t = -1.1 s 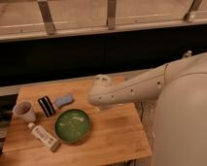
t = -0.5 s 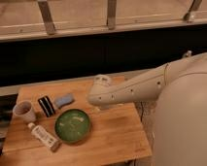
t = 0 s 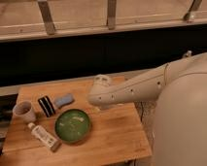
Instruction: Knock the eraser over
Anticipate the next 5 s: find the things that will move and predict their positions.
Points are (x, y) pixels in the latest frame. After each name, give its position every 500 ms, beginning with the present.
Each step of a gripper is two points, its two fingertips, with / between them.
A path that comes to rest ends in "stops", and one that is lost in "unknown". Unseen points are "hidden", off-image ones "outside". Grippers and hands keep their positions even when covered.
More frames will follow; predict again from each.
robot's right gripper: (99, 112)/(119, 104) (99, 111)/(118, 104) (106, 109)/(112, 107) (105, 105)/(106, 105) (90, 100)/(92, 100) (80, 101)/(81, 100) (74, 102)/(75, 101) (75, 103)/(76, 102) (63, 106)/(64, 106) (59, 109)/(60, 108) (55, 110)/(56, 109)

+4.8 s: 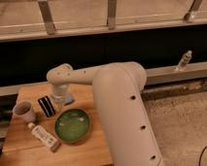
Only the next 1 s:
robot's right gripper: (58, 110)/(59, 110) (51, 110)/(52, 109) (49, 106)/(50, 105)

